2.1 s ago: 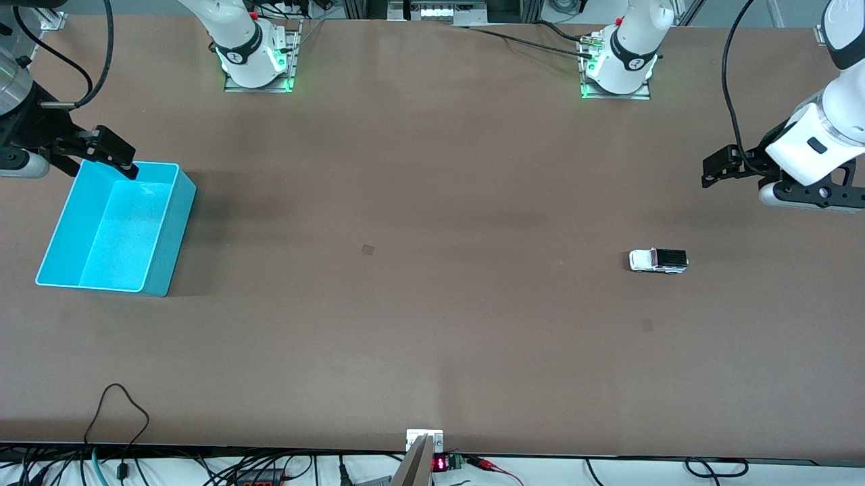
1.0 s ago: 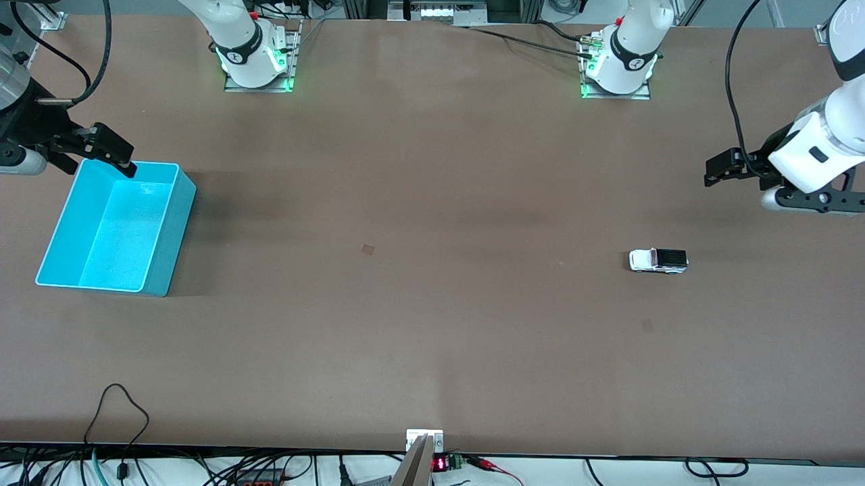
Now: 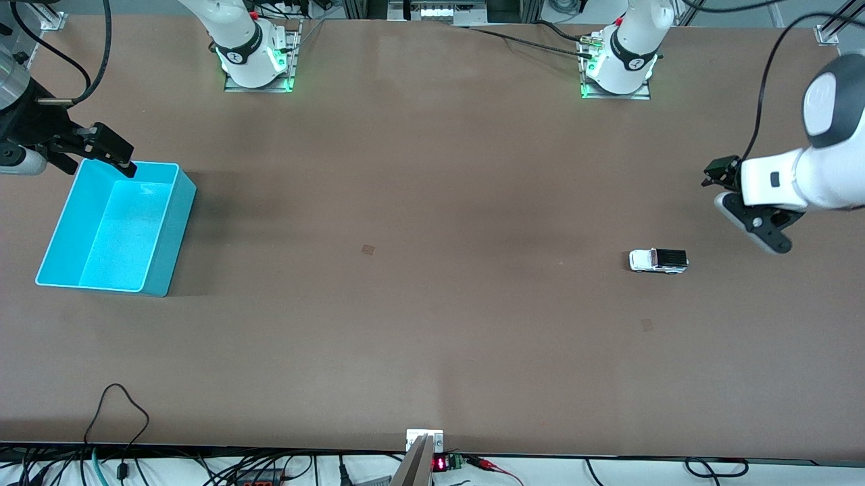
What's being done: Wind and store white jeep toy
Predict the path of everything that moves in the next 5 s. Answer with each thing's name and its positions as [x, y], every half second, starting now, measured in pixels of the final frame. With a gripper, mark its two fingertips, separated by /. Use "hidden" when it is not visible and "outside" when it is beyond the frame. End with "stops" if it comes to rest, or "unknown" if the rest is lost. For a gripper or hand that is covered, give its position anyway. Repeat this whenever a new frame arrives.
white toy jeep with black roof: [658, 261] [658, 261] [658, 261] [658, 261] [657, 259] [668, 260] [681, 260] [706, 262] [729, 263] [727, 263] [711, 261]
robot's left gripper: [707, 183]/[742, 214] [699, 212]/[716, 251] [684, 234]/[690, 271] [670, 241]/[673, 276] [668, 246]/[670, 269] [664, 249]/[665, 267] [683, 251]/[683, 268] [726, 252]/[728, 270] [741, 253]/[743, 271] [742, 254]/[743, 271] [737, 241]/[735, 276]

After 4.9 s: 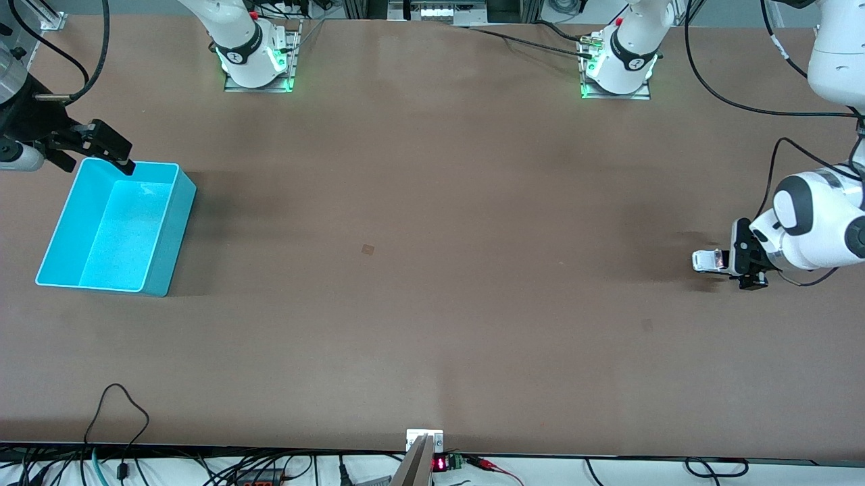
white toy jeep with black roof: [720, 262] [669, 258] [618, 253] [545, 246] [470, 240] [396, 233] [338, 227] [307, 224] stops
robot's left gripper: [735, 243]/[734, 276] [738, 232]/[739, 268] [749, 210]/[757, 248] [727, 191]/[754, 225] [708, 179]/[756, 198] [717, 201]/[768, 204] [718, 187]/[769, 187] [721, 187]/[773, 187] [723, 181]/[775, 181] stops
robot's right gripper: [77, 168]/[130, 171] [76, 168]/[130, 171] [76, 167]/[130, 170] [76, 167]/[130, 170] [75, 167]/[129, 169] [74, 166]/[128, 169] [72, 164]/[125, 167] [92, 163]/[145, 152] [151, 182]/[189, 156] [231, 206]/[258, 175] [271, 236]/[293, 206]

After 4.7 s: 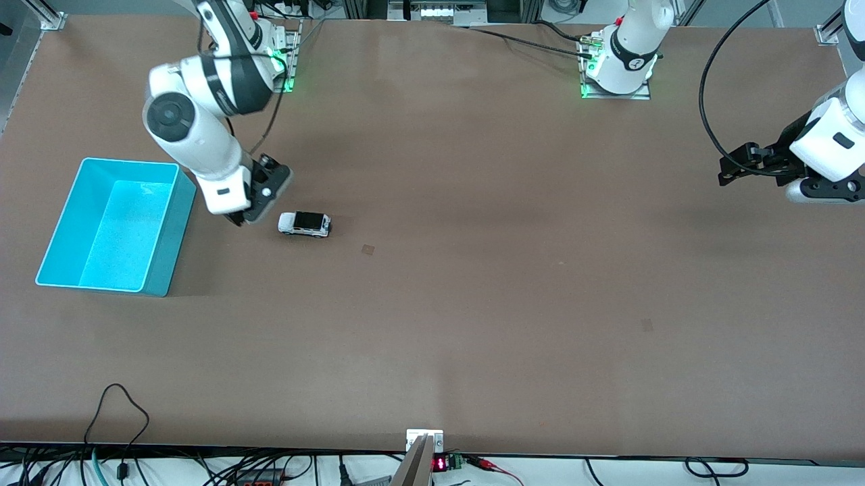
white toy jeep with black roof: [304, 224] [304, 224] [304, 224] [304, 225] [301, 225] [267, 225] [190, 224] [126, 221] [117, 217] [126, 215] [137, 215]
robot's right gripper: [253, 218]/[276, 187] [280, 242]/[301, 213] [296, 243]/[314, 214] [300, 239]/[319, 211] [307, 234]/[317, 219] [268, 234]/[281, 219] [174, 237]/[195, 229] [109, 233]/[132, 232] [92, 227]/[113, 229] [112, 226]/[131, 228] [124, 223]/[142, 226]

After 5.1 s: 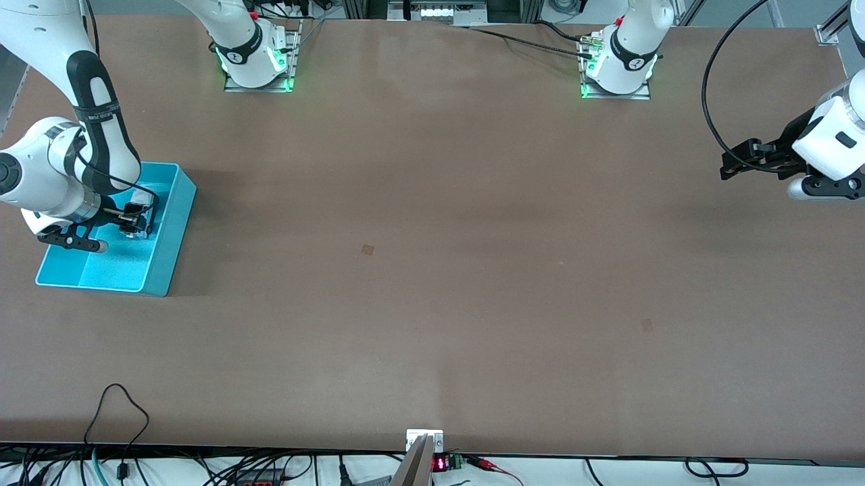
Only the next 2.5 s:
robot's right gripper: [124, 223]/[142, 226] [108, 234]/[144, 240] [94, 244]/[136, 245] [85, 236]/[131, 236] [93, 203]/[142, 203] [91, 165]/[145, 163]

